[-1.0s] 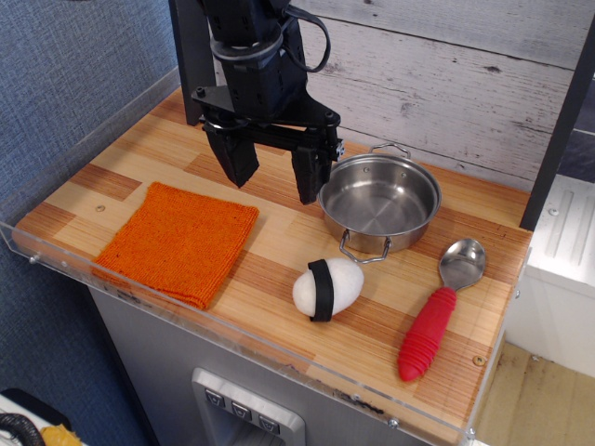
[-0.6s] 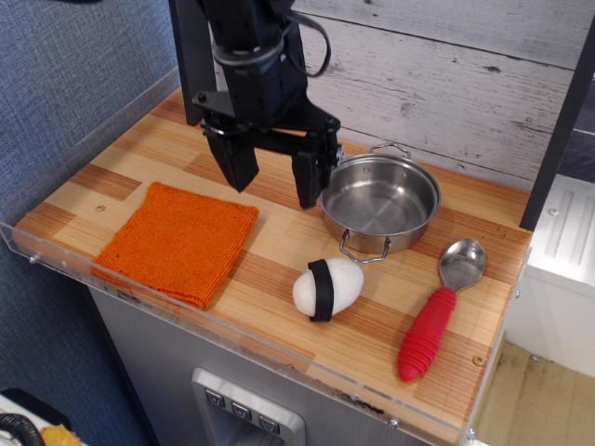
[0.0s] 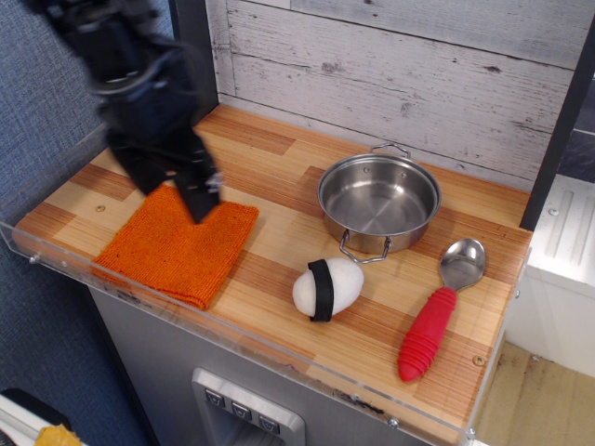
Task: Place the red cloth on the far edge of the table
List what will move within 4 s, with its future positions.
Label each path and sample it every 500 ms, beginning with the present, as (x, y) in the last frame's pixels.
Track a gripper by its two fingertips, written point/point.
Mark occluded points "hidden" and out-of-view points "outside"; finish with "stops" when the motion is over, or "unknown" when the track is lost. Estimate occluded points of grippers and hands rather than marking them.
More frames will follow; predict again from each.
orange-red cloth: (178, 242) (178, 242) (178, 242) (184, 236) (207, 203) (248, 164) (275, 151) stops
black robot gripper: (149, 193)/(199, 222) (122, 230)/(177, 252) (131, 246)/(189, 267) (151, 249)/(207, 270) (179, 215)/(230, 235) (221, 172)/(265, 192) (248, 151)/(290, 170) (231, 118)/(279, 132) (214, 85)/(269, 95)

